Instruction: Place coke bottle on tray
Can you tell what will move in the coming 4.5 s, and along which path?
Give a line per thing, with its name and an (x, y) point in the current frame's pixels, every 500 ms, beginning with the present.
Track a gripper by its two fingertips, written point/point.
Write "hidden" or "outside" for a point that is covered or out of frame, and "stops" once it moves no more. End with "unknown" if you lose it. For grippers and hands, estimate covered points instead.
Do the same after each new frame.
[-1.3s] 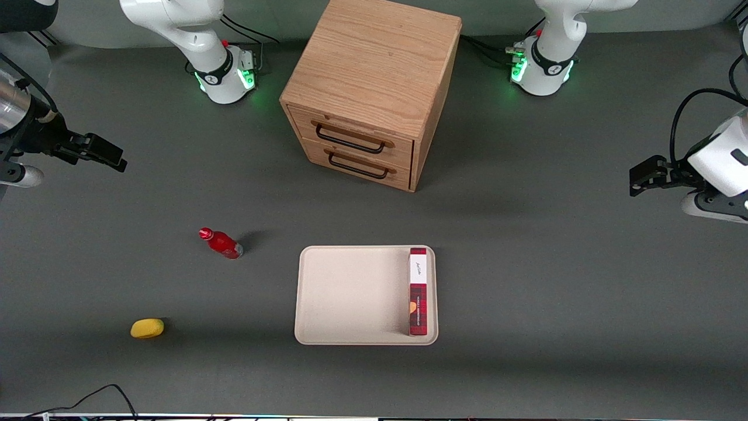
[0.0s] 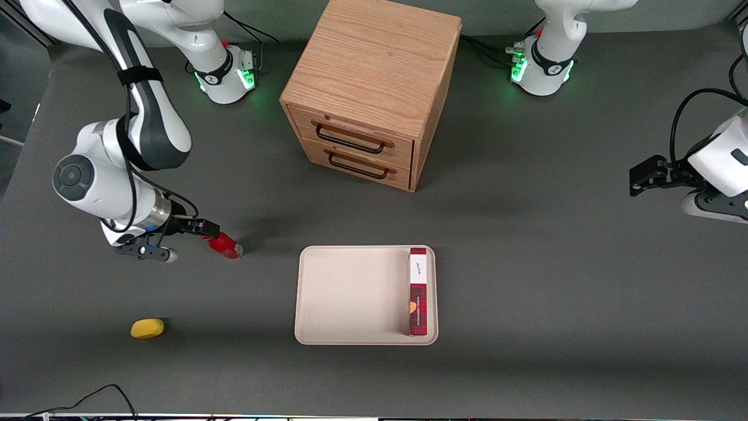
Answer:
red coke bottle: (222, 243) (222, 243) (221, 246) (169, 221) (222, 235) (279, 286) (301, 314) (304, 319) stops
gripper: (186, 230)/(217, 235) (197, 231)/(224, 236) (207, 235)/(218, 236) (151, 209)/(165, 209) (192, 212)/(208, 213) (269, 274)/(281, 279) (292, 299)/(303, 305) (291, 304)/(306, 314) (227, 247)/(267, 263) (89, 162)/(136, 172)

